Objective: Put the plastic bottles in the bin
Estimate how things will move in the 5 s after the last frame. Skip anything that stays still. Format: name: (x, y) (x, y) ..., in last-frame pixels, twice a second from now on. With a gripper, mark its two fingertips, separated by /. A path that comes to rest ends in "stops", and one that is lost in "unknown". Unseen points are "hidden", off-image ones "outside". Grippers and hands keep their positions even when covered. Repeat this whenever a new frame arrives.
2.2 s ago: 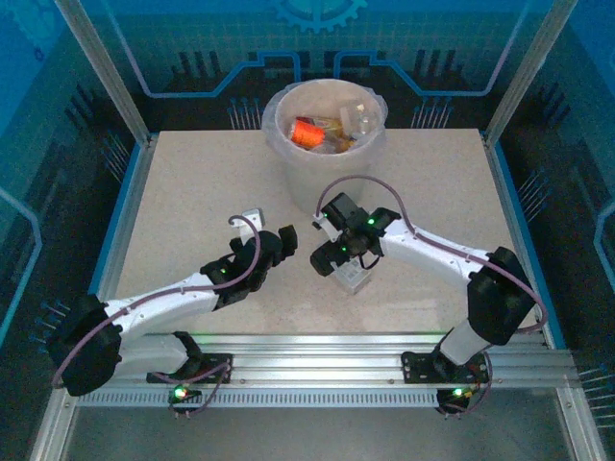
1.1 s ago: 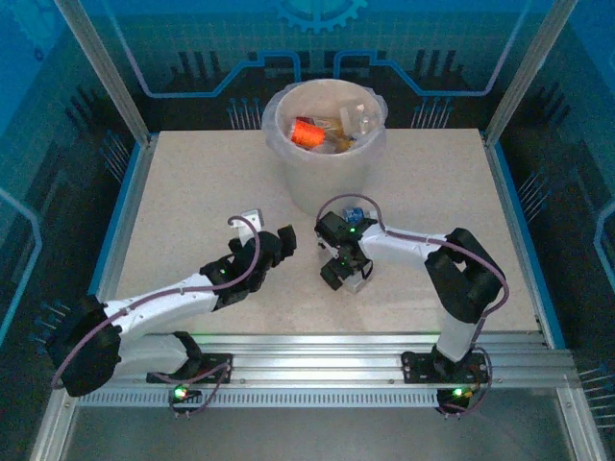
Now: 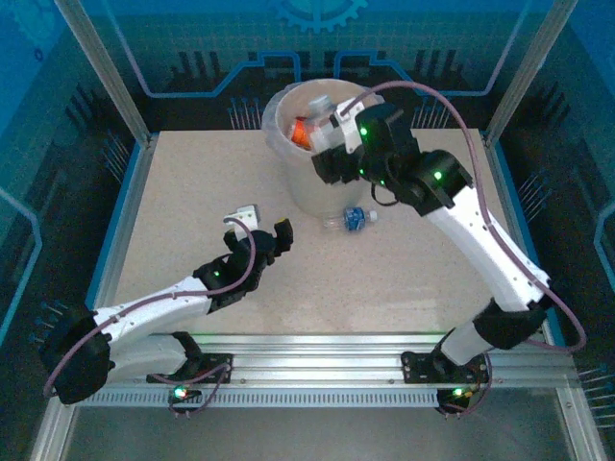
clear square bottle with white label: (325, 128) (319, 100) (319, 95) (323, 107) (328, 119) stops
robot's left gripper: (246, 227)/(281, 221) (249, 225)/(285, 221) (251, 226)/(286, 222) (252, 226)/(287, 222) (252, 226)/(287, 222) (277, 222)/(311, 229) (329, 215)/(356, 235) (348, 216)/(368, 235) (343, 215)/(360, 236) stops
robot's right gripper: (321, 157)/(352, 141) (308, 108)/(338, 96) (306, 121)/(333, 110) (308, 114)/(343, 101) (308, 115)/(341, 103) (347, 129)/(387, 121) (423, 188)/(461, 200) (434, 206)/(469, 222) stops

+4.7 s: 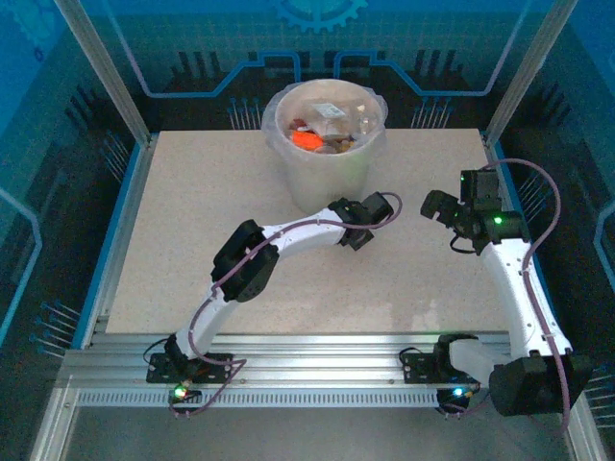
clear bottle with blue label: hidden hidden hidden (375, 202) (352, 130) (337, 122) (322, 114) (313, 109) hidden hidden (299, 117)
robot's left gripper: (339, 212)/(356, 233) (339, 218)/(354, 239) (347, 225)/(356, 237) (369, 204)/(381, 218) (329, 137)/(347, 141) (306, 121)/(323, 116) (303, 120)/(329, 109) (293, 117)/(323, 106) (279, 108)/(314, 97) (294, 104)/(307, 101) (302, 123)/(315, 121)

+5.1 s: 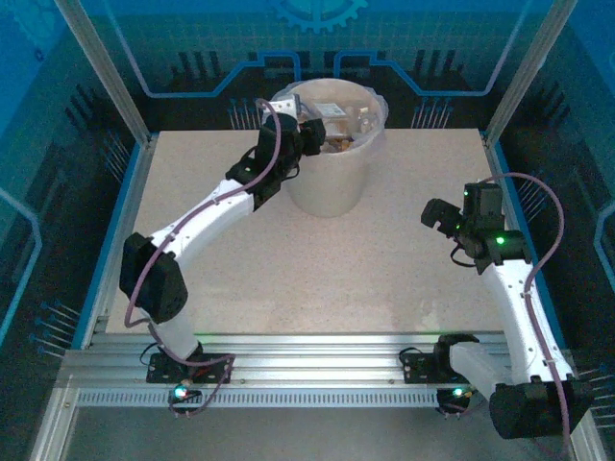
robot's left gripper: (303, 126)/(317, 123) (309, 128)/(328, 126) (239, 157)/(273, 158) (196, 226)/(234, 224) (197, 234)/(234, 235) (189, 231)/(224, 229) (199, 225)/(233, 225) (200, 208)/(231, 210) (206, 213)/(236, 215) stops
robot's right gripper: (433, 211)/(467, 228) (435, 212)/(470, 228) (441, 219)/(478, 233) (438, 235)/(474, 245) (430, 236)/(466, 243) (425, 231)/(461, 237) (423, 228)/(459, 232) (418, 222)/(453, 223) (411, 217)/(446, 212) (402, 223)/(435, 217) (396, 217)/(427, 210)

